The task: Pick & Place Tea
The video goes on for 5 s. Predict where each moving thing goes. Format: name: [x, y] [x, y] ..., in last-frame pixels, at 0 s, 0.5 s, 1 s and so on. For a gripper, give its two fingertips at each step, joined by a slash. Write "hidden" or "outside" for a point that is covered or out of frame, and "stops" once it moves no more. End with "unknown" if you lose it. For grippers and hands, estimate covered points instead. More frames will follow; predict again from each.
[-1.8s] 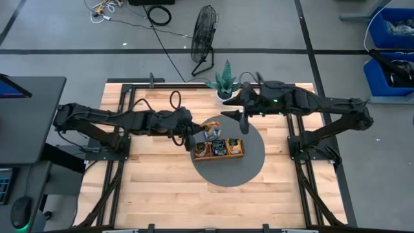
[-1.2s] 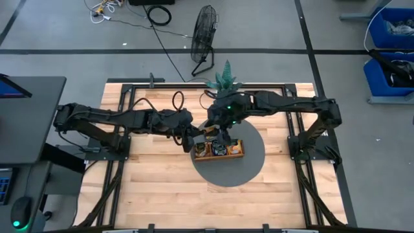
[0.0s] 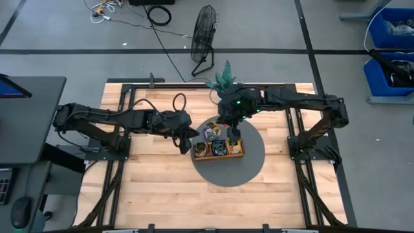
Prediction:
yellow tea packet: [215, 125] [223, 96] [215, 93] [207, 89] [206, 88] [214, 101] [214, 115] [219, 126] [224, 126] [225, 124] [229, 126]
robot's left gripper: [199, 134]/[199, 135] [207, 118]/[208, 122] [202, 87]/[204, 94] [200, 85]/[203, 95] [202, 90]/[202, 91] [208, 100]/[208, 100] [208, 116]/[208, 116] [213, 124]/[213, 124] [222, 123]/[222, 123] [221, 124]/[221, 124] [210, 120]/[211, 125]
robot's right gripper: [217, 123]/[217, 123] [228, 98]/[228, 98] [226, 85]/[226, 85] [212, 88]/[212, 88] [211, 89]/[211, 89] [220, 97]/[220, 90] [222, 115]/[222, 105] [222, 117]/[222, 108] [227, 125]/[227, 116] [226, 121]/[226, 121] [230, 119]/[230, 118]

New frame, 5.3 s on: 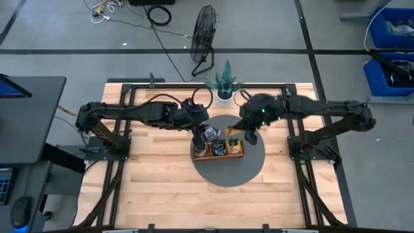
yellow tea packet: [233, 131] [233, 144] [233, 146] stops
robot's left gripper: [206, 119]/[208, 125] [207, 118]/[210, 124] [207, 118]/[210, 124] [207, 118]/[210, 124] [208, 118]/[210, 124] [206, 113]/[208, 118] [203, 126]/[202, 132] [211, 124]/[208, 133] [213, 123]/[211, 131] [211, 129]/[209, 135] [209, 130]/[209, 131]
robot's right gripper: [233, 127]/[233, 127] [237, 141]/[237, 141] [236, 143]/[236, 143] [237, 147]/[237, 147] [238, 147]/[238, 145] [236, 147]/[237, 140] [236, 149]/[236, 142] [236, 153]/[237, 146] [234, 153]/[236, 146] stops

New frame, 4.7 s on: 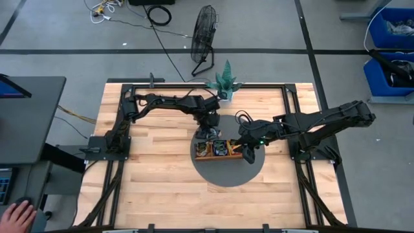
dark blue tea packet: [211, 133] [210, 130] [215, 108] [220, 87] [223, 93] [223, 94] [224, 94] [221, 117] [219, 141] [218, 149] [219, 150]
robot's left gripper: [211, 129]/[210, 133] [209, 129]/[208, 129] [212, 108]/[212, 108] [215, 84]/[215, 85] [218, 90]/[219, 90] [220, 92]/[221, 92] [217, 88]/[219, 91] [191, 74]/[194, 77] [182, 85]/[185, 88] [175, 88]/[178, 91] [175, 88]/[178, 91]
robot's right gripper: [233, 151]/[235, 144] [234, 151]/[235, 145] [234, 135]/[238, 130] [233, 101]/[239, 98] [228, 101]/[234, 96] [227, 97]/[231, 94] [229, 96]/[229, 96] [232, 107]/[232, 107] [223, 140]/[223, 140] [223, 149]/[223, 149] [222, 145]/[222, 145]

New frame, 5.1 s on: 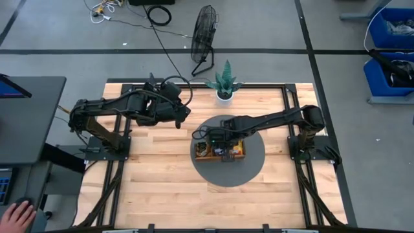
robot's left gripper: [175, 88]/[178, 91] [175, 88]/[179, 91] [175, 88]/[179, 91] [172, 87]/[176, 90] [193, 104]/[196, 106] [204, 117]/[211, 120] [210, 125]/[217, 127] [212, 129]/[220, 133] [210, 129]/[218, 133] [211, 130]/[216, 133] [213, 131]/[214, 131]
robot's right gripper: [222, 145]/[222, 145] [224, 152]/[224, 152] [224, 155]/[224, 153] [223, 153]/[224, 143] [236, 133]/[242, 123] [249, 130]/[256, 120] [249, 135]/[257, 127] stops

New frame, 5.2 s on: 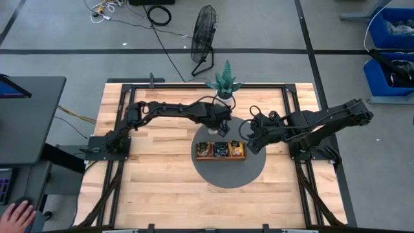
white tea packet: [213, 129] hidden hidden [210, 141] [210, 153] [209, 153] [207, 153] stops
robot's left gripper: [215, 124]/[215, 124] [212, 108]/[212, 108] [205, 118]/[205, 118] [207, 134]/[207, 134] [207, 147]/[207, 147] [205, 148]/[205, 148] [204, 146]/[204, 146] [203, 146]/[204, 146] [198, 146]/[206, 147] [194, 141]/[207, 146] [195, 129]/[208, 133]
robot's right gripper: [247, 136]/[254, 127] [247, 134]/[254, 126] [247, 133]/[254, 124] [244, 139]/[250, 130] [244, 140]/[249, 131] [244, 142]/[249, 132] [244, 143]/[249, 134] [244, 144]/[249, 135] [243, 144]/[249, 135] [244, 144]/[249, 135] [241, 138]/[247, 129]

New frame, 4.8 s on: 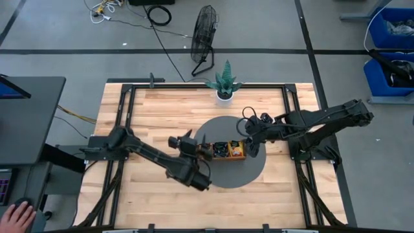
robot's left gripper: [191, 130]/[204, 134] [215, 132]/[225, 140] [259, 129]/[264, 141] [258, 126]/[261, 140] [215, 92]/[220, 108] [191, 90]/[189, 106] [163, 107]/[159, 119] [150, 111]/[147, 123] [163, 119]/[165, 129] [158, 116]/[159, 127] [160, 123]/[162, 133]
robot's right gripper: [242, 141]/[247, 132] [249, 136]/[254, 127] [272, 129]/[276, 120] [276, 120]/[280, 113] [265, 123]/[269, 115] [255, 124]/[259, 116] [255, 127]/[259, 118] [255, 124]/[259, 116] [254, 120]/[259, 114] [251, 121]/[257, 115] [251, 122]/[257, 116]

